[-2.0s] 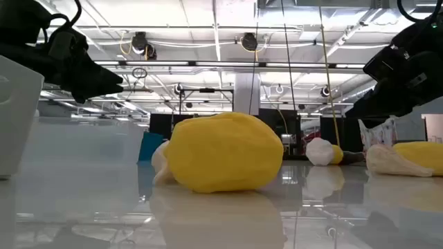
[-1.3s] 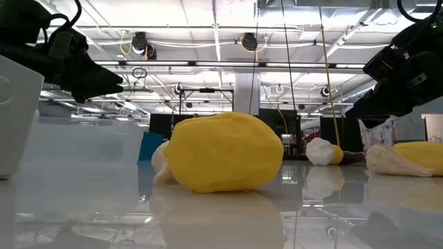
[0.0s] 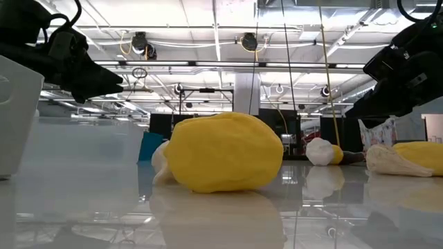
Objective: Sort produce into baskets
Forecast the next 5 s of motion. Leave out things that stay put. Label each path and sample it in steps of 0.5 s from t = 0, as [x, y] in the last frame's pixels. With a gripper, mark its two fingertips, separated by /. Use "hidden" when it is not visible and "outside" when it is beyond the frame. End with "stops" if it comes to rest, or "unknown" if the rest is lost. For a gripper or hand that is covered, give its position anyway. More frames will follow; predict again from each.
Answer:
white garlic bulb: [320, 151] [320, 151] [320, 151] [320, 151] [320, 151] [320, 151] [320, 151] [320, 151] [320, 151] [313, 147] [278, 125]
robot's left gripper: [122, 91]/[121, 82] [122, 91]/[121, 82] [122, 91]/[121, 82] [123, 88]/[123, 79] [120, 29]/[117, 12] [125, 33]/[126, 22] [146, 43]/[148, 35] [154, 49]/[157, 43] [155, 51]/[158, 44] [152, 55]/[156, 49] [138, 66]/[146, 67]
robot's right gripper: [346, 116]/[346, 117] [346, 116]/[346, 117] [346, 116]/[346, 117] [335, 85]/[334, 85] [327, 61]/[326, 63] [315, 77]/[314, 85] [299, 100]/[296, 101] [318, 145]/[309, 138] [318, 153]/[315, 146] [320, 152]/[319, 148] [296, 134]/[296, 133]

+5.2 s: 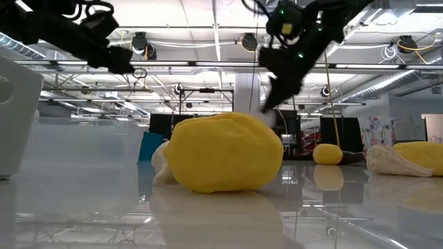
white garlic bulb: [264, 116] [172, 80] [131, 102] hidden hidden hidden hidden hidden hidden hidden hidden
robot's left gripper: [121, 67]/[131, 71] [96, 78]/[108, 85] [92, 82]/[104, 89] [95, 83]/[106, 91] [120, 94]/[128, 98] [148, 86]/[149, 83] [149, 84]/[149, 82] [149, 84]/[149, 82] [140, 88]/[145, 88] [116, 82]/[124, 87] [100, 82]/[111, 87]
robot's right gripper: [254, 109]/[256, 110] [170, 79]/[174, 82] [133, 99]/[138, 101] [134, 109]/[145, 114] [200, 88]/[209, 95] [278, 69]/[285, 78] [325, 110]/[334, 111] [221, 116]/[224, 121] [229, 154]/[226, 150] [229, 166]/[228, 162] [185, 120]/[186, 120]

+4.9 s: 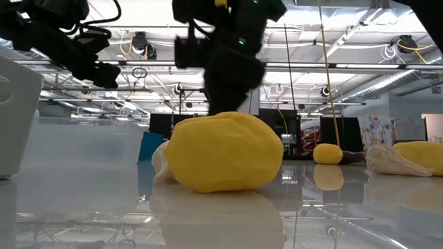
robot's left gripper: [105, 82]/[116, 87] [92, 83]/[104, 89] [92, 83]/[104, 88] [92, 83]/[104, 88] [93, 83]/[105, 88] [128, 84]/[135, 84] [146, 62]/[141, 56] [147, 63]/[142, 57] [147, 64]/[142, 58] [144, 76]/[146, 73] [113, 84]/[123, 86]
robot's right gripper: [204, 136]/[204, 135] [150, 91]/[155, 91] [134, 102]/[140, 105] [131, 107]/[140, 111] [141, 92]/[153, 98] [214, 90]/[220, 96] [224, 137]/[232, 140] [225, 144]/[234, 145] [229, 163]/[238, 162] [219, 153]/[224, 154] [154, 99]/[161, 105]

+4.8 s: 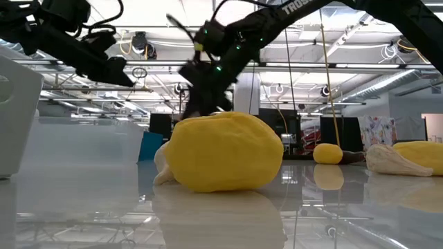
white garlic bulb: [190, 119] [146, 98] hidden hidden hidden hidden hidden hidden hidden hidden hidden
robot's left gripper: [123, 84]/[132, 85] [105, 84]/[117, 87] [105, 84]/[117, 87] [107, 84]/[118, 87] [125, 82]/[133, 83] [140, 75]/[145, 73] [140, 76]/[145, 73] [142, 79]/[147, 76] stops
robot's right gripper: [177, 116]/[184, 120] [136, 100]/[143, 105] [125, 112]/[136, 118] [131, 111]/[144, 121] [192, 97]/[204, 108] [244, 76]/[250, 92] [285, 29]/[284, 45] [348, 56]/[350, 71] [355, 97]/[362, 107] [370, 141]/[381, 144] [375, 163]/[388, 165]

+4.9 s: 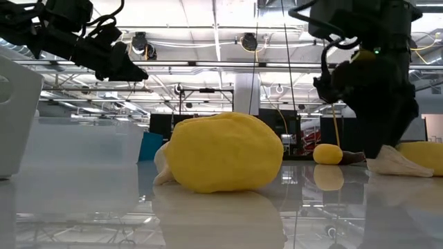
long-stemmed beige garlic bulb: [393, 162] [393, 162] [304, 129] [217, 103] [157, 109] hidden hidden hidden hidden hidden hidden
robot's left gripper: [142, 79]/[148, 77] [142, 79]/[148, 77] [142, 79]/[148, 76] [143, 77]/[148, 75] [106, 88]/[117, 92] [105, 88]/[116, 92] [105, 88]/[116, 92] [121, 88]/[130, 91] [132, 87]/[139, 87] [134, 85]/[141, 85] [138, 82]/[145, 81]
robot's right gripper: [373, 161]/[385, 163] [376, 163]/[385, 165] [299, 135]/[305, 141] [209, 102]/[215, 108] [142, 105]/[147, 110] [128, 113]/[138, 118] [134, 107]/[148, 116] [213, 111]/[222, 120] [280, 109]/[278, 119] [361, 91]/[338, 100] outside/[437, 141]

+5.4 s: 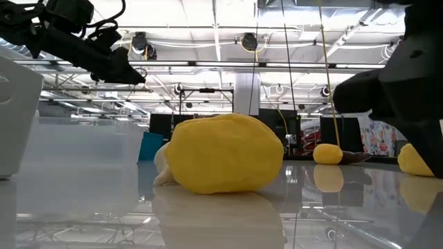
beige garlic bulb: hidden hidden [396, 158] [243, 129] [163, 116] [145, 113] hidden hidden hidden hidden hidden
robot's left gripper: [138, 82]/[145, 81] [138, 82]/[145, 80] [138, 82]/[145, 80] [138, 82]/[145, 80] [126, 85]/[135, 86] [116, 87]/[127, 89] [115, 94]/[126, 97] [140, 96]/[146, 96] [146, 92]/[150, 91] [146, 92]/[150, 91] [149, 90]/[152, 88]
robot's right gripper: outside outside/[427, 186] [387, 170]/[381, 169] [222, 137]/[221, 137] [137, 98]/[138, 98] [134, 113]/[137, 114] [131, 102]/[139, 105] [157, 77]/[162, 84] [187, 61]/[193, 74] [181, 47]/[199, 65] [136, 83]/[177, 113]

